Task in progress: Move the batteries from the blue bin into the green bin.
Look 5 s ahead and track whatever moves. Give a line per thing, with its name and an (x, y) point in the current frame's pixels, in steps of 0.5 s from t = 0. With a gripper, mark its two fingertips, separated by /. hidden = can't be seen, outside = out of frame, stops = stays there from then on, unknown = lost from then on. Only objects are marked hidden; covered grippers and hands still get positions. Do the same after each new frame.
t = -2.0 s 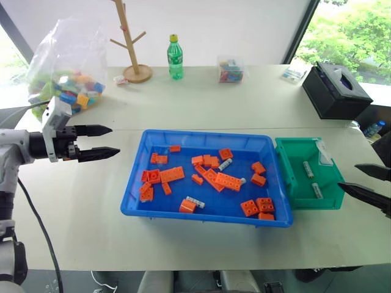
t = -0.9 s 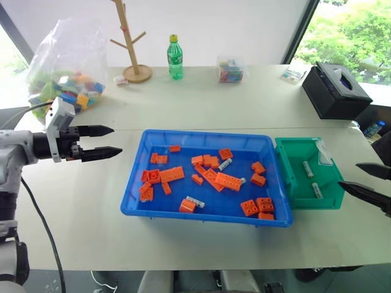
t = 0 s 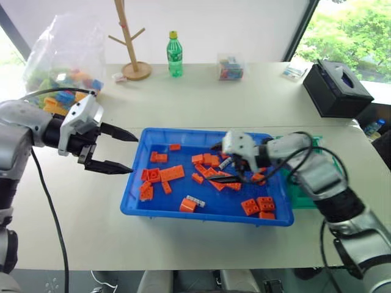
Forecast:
flat orange brick: (172, 173) (169, 173) (164, 174) (162, 171) (164, 149) (183, 150) (183, 150) hidden hidden hidden hidden
gray battery: hidden hidden hidden hidden (161, 173) (161, 171) (161, 171) (161, 171) (160, 169) (159, 164) (159, 161)
gray battery: (195, 201) (193, 200) (189, 200) (188, 200) stops
gray battery: (225, 163) hidden hidden hidden (217, 163) (216, 160) (216, 160) (216, 160) hidden hidden hidden
long orange brick: (229, 181) (225, 180) (221, 179) (221, 179) stops
left gripper: (139, 140)/(134, 171) (137, 146)/(132, 178) (138, 147)/(133, 179) (132, 148)/(127, 178) (129, 145)/(126, 173) (133, 145)/(129, 173) (134, 146)/(130, 175) (126, 153)/(120, 184) (127, 148)/(122, 178) (128, 145)/(123, 176) (128, 143)/(123, 173)
right gripper: (210, 148)/(205, 178) (177, 145)/(177, 174) (170, 159)/(175, 189) (169, 164)/(171, 177) (173, 145)/(173, 157) (177, 132)/(173, 156) (153, 143)/(155, 173) (158, 159)/(162, 178) (160, 166)/(160, 172) (162, 161)/(162, 167) (162, 157)/(163, 162)

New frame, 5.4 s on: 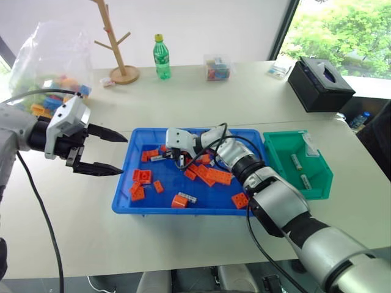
gray battery: (159, 158) (160, 162) (159, 163) (170, 146) (281, 135) (296, 168) (294, 186) (293, 189) hidden hidden hidden
gray battery: (188, 197) (188, 197) (188, 197) (190, 197) (191, 197) (191, 197) (193, 198) (192, 198) (192, 197) (191, 196) (202, 166)
left gripper: (128, 141)/(123, 172) (129, 140)/(125, 171) (129, 140)/(125, 170) (141, 136)/(136, 167) (160, 126)/(157, 156) (168, 122)/(164, 151) (165, 127)/(161, 157) (161, 133)/(155, 163) (160, 136)/(155, 166) stops
right gripper: (162, 154)/(164, 159) (164, 158)/(164, 165) (162, 160)/(162, 166) (173, 143)/(173, 149) (288, 134)/(283, 141) (320, 141)/(308, 153) (259, 130)/(254, 148) (219, 167)/(221, 187) (205, 184)/(202, 200) (198, 190)/(196, 199) (206, 163)/(204, 170)

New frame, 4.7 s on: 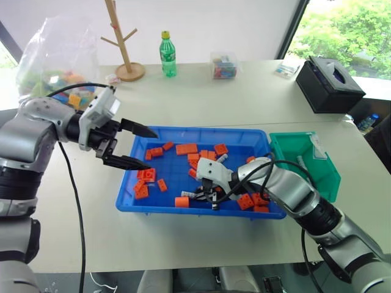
gray battery: (191, 195) (209, 146) (299, 149) (300, 169) (296, 177) (296, 176) (295, 176) (293, 175) (294, 175) (296, 177) (298, 177)
gray battery: (221, 160) (221, 160) (224, 160) (222, 160) (221, 159) (221, 159) (220, 159) (219, 160) (222, 151) (252, 142) (290, 154)
left gripper: (158, 137)/(152, 167) (159, 137)/(153, 167) (167, 126)/(161, 156) (167, 125)/(160, 156) (164, 124)/(158, 155) (159, 123)/(154, 154) (159, 121)/(155, 153) (159, 119)/(156, 151) (160, 119)/(157, 151) (165, 118)/(161, 149) (170, 116)/(165, 147)
right gripper: (195, 192)/(193, 198) (214, 144)/(211, 151) (305, 150)/(300, 156) (280, 135)/(275, 149) (246, 127)/(244, 147) (225, 145)/(229, 164) (219, 147)/(224, 166) (219, 151)/(224, 164) (223, 147)/(225, 153) (256, 137)/(256, 146) (300, 126)/(293, 143)

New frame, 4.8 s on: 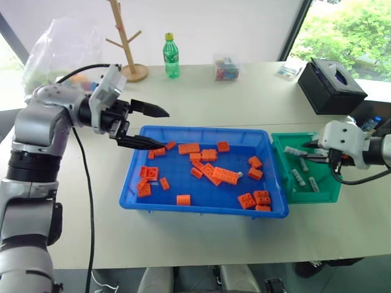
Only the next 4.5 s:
gray battery: (294, 151) (285, 159) hidden (288, 154) (288, 154) hidden hidden hidden hidden hidden
long orange brick: (225, 176) (224, 176) (229, 176) (229, 175) (230, 173) (238, 154) (241, 160) stops
left gripper: (170, 115)/(166, 146) (170, 117)/(165, 148) (168, 119)/(162, 150) (167, 119)/(161, 150) (166, 121)/(159, 152) (169, 121)/(162, 153) stops
right gripper: (302, 145)/(300, 157) (296, 97)/(282, 123) (235, 155)/(225, 177) (233, 163)/(223, 182) (236, 168)/(229, 180) (245, 151)/(236, 162) (247, 140)/(243, 161) (239, 151)/(242, 172) (233, 162)/(239, 184) (233, 169)/(236, 180)

